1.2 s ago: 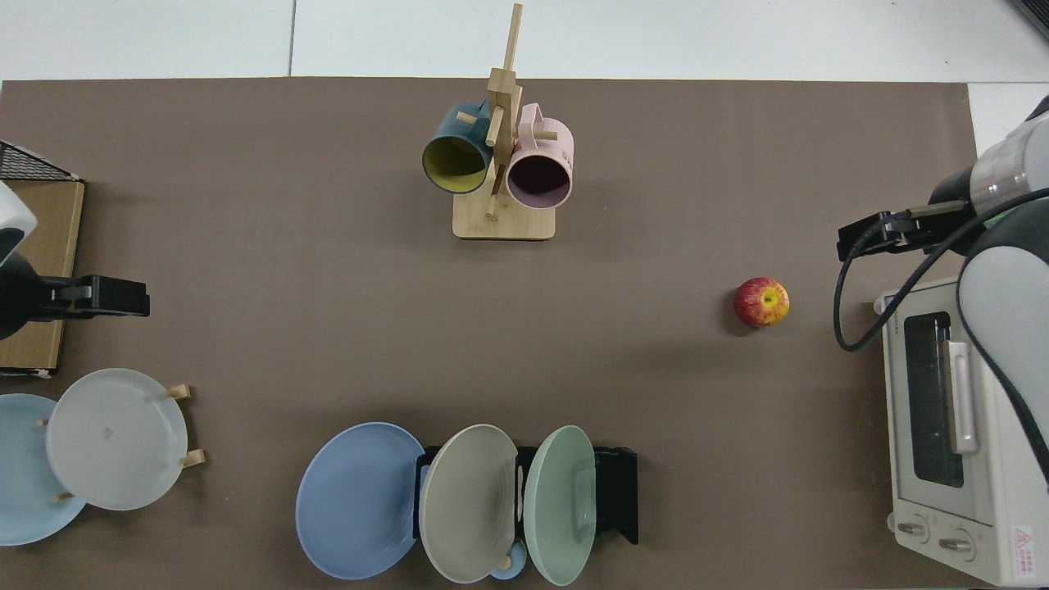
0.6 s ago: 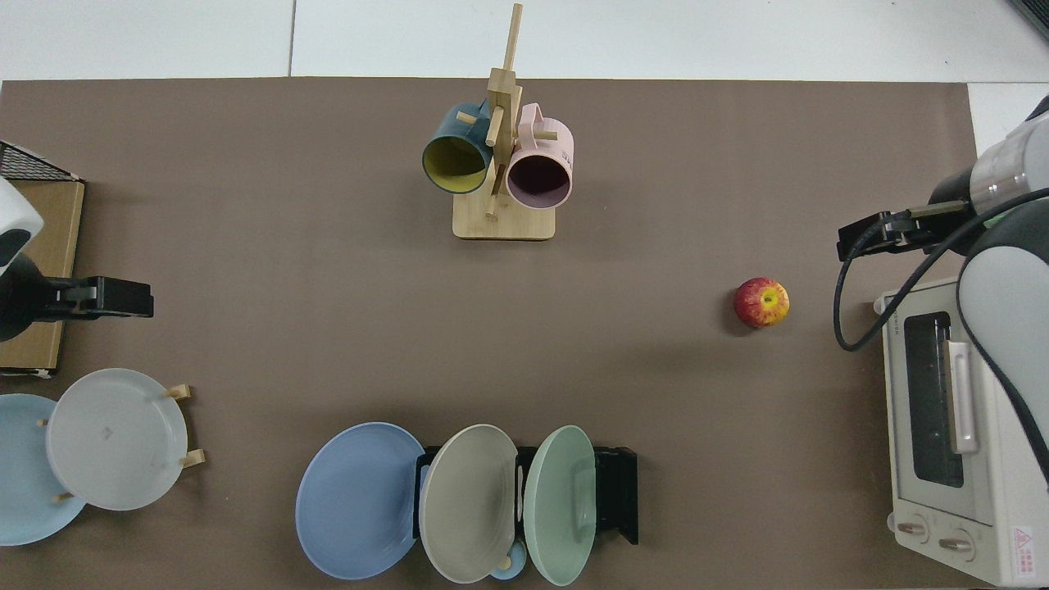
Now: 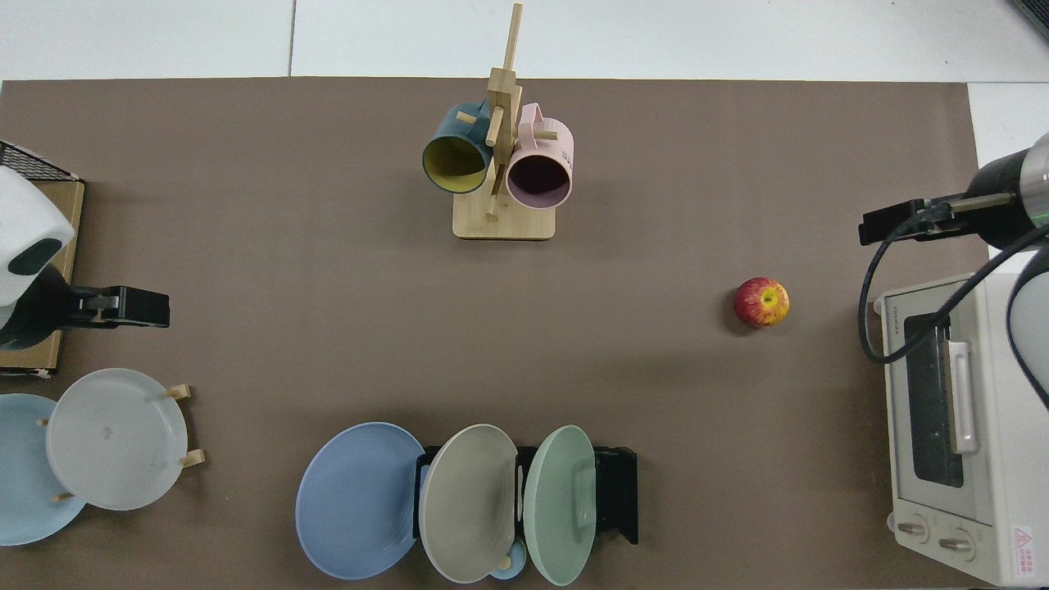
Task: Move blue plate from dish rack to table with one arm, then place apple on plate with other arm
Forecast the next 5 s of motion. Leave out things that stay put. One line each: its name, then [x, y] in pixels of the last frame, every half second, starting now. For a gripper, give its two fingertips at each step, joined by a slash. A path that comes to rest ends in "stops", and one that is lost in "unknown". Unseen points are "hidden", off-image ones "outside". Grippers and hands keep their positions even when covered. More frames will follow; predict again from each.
blue plate: [359, 500] [359, 500] [359, 500] [359, 500] [360, 499] [362, 498] [353, 472] [319, 398] [354, 323] [451, 311] [500, 329]
red apple: [761, 302] [761, 302] [761, 302] [761, 302] [761, 302] [761, 302] [763, 294] [789, 279] [819, 270] [830, 271] [822, 275]
robot's left gripper: [162, 318]/[70, 321] [250, 383]/[152, 379] [311, 456]/[227, 459] [332, 461]/[257, 463] [324, 469]/[285, 469] [308, 473]/[301, 473] [299, 466]/[295, 466] [250, 422]/[245, 422] [269, 309]/[264, 310] [389, 323]/[385, 324] [450, 345]/[447, 346]
robot's right gripper: [953, 228]/[868, 235] [939, 236]/[856, 245] [851, 266]/[783, 274] [800, 284]/[741, 292] [788, 299]/[732, 308] [778, 307]/[735, 313] [777, 302]/[733, 309] [804, 285]/[756, 292] [854, 275]/[797, 283] [853, 278]/[796, 286] [849, 284]/[793, 292]

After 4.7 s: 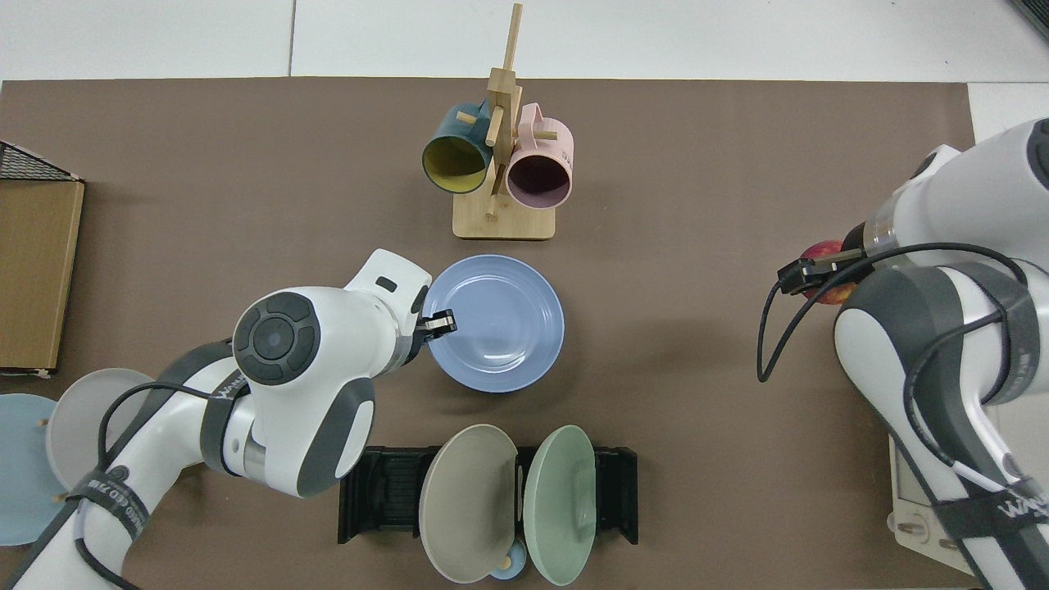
blue plate: [495, 323] [504, 333] [508, 341] stops
red apple: [829, 272] [815, 278] [805, 282] [787, 286] [697, 303] hidden hidden hidden [513, 354] stops
robot's left gripper: [430, 333]/[426, 334] [450, 348]/[447, 349] [450, 349]/[447, 350] [463, 338]/[417, 354] [368, 299]/[303, 318] [189, 302]/[103, 312] [109, 336]/[13, 340] [125, 335]/[30, 337] [129, 337]/[34, 338] [139, 339]/[46, 339] [143, 337]/[51, 338]
robot's right gripper: [851, 280]/[795, 287] [841, 287]/[785, 295] [830, 288]/[775, 298] [817, 293]/[763, 302] [724, 306]/[670, 313] [597, 353]/[545, 350] [540, 364]/[494, 357] [541, 366]/[485, 356] [620, 293]/[552, 283] [813, 231]/[739, 239] [894, 244]/[817, 248]

